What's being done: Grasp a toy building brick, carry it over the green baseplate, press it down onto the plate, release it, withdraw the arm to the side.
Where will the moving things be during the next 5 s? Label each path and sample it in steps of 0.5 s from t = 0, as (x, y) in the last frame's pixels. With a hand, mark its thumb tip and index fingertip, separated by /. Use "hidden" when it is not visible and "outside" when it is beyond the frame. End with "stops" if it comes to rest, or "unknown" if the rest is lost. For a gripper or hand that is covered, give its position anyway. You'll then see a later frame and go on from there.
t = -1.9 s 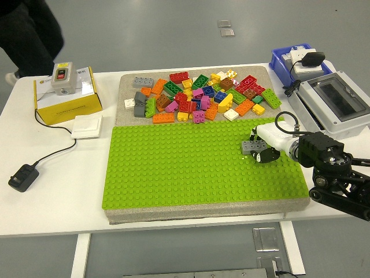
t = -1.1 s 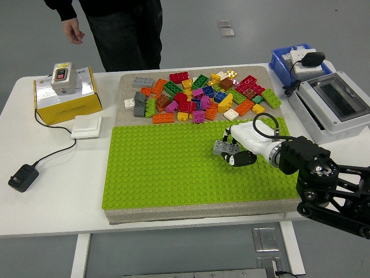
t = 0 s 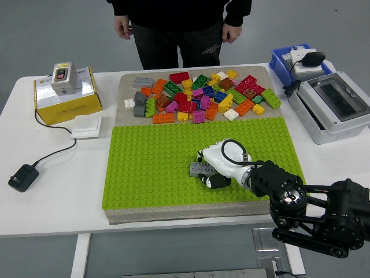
grey toy building brick: (203, 170) (203, 171) (203, 173) (203, 172) (203, 172) (205, 162) (201, 158) (200, 165) stops
white and black robot hand: (200, 175)/(199, 162) (201, 177)/(200, 163) (199, 178)/(199, 164) (199, 178)/(199, 164) (200, 178)/(200, 164) (201, 168)/(201, 154) (197, 164)/(197, 151) (197, 170)/(196, 157) (198, 172)/(197, 158) stops
human hand on the left: (128, 33)/(129, 39) (134, 35)/(134, 41) (130, 42)/(131, 47) (128, 45)/(129, 50) stops
human hand on the right: (224, 40)/(228, 42) (227, 51)/(231, 53) (223, 49)/(227, 51) (219, 50)/(224, 52) stops

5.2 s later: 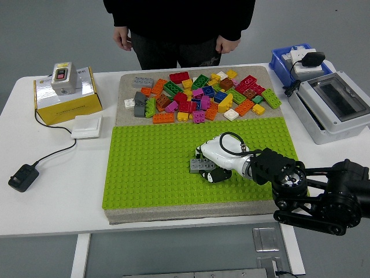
white and black robot hand: (200, 171)/(198, 158) (201, 171)/(196, 156) (202, 168)/(193, 152) (203, 164)/(195, 148) (206, 162)/(199, 147) (207, 164)/(200, 154) (206, 164)/(200, 160) (207, 169)/(200, 166) (203, 167)/(197, 165) (201, 163)/(195, 162) (204, 164)/(198, 161)
human hand on the left: (128, 45)/(129, 50) (128, 45)/(129, 50) (128, 45)/(129, 50) (128, 45)/(130, 50) (129, 43)/(131, 48) (112, 29)/(114, 34) (83, 9)/(83, 12) outside outside outside outside
human hand on the right: (218, 50)/(223, 53) (218, 50)/(223, 52) (218, 50)/(222, 52) (217, 50)/(222, 52) (218, 48)/(223, 50) (195, 44)/(200, 47) (156, 41)/(161, 45) (13, 40)/(18, 46) outside outside outside

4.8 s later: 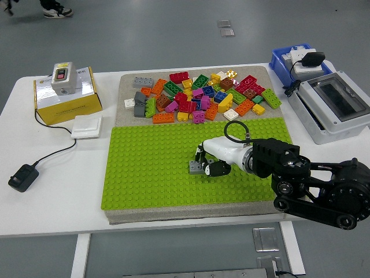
white and black robot hand: (204, 164)/(197, 160) (205, 163)/(199, 161) (202, 158)/(195, 157) (203, 121)/(195, 118) (231, 70)/(223, 64) (245, 45)/(236, 37) (264, 33)/(254, 26) (289, 22)/(278, 16) (291, 18)/(279, 13) (286, 23)/(273, 18) (284, 33)/(273, 29)

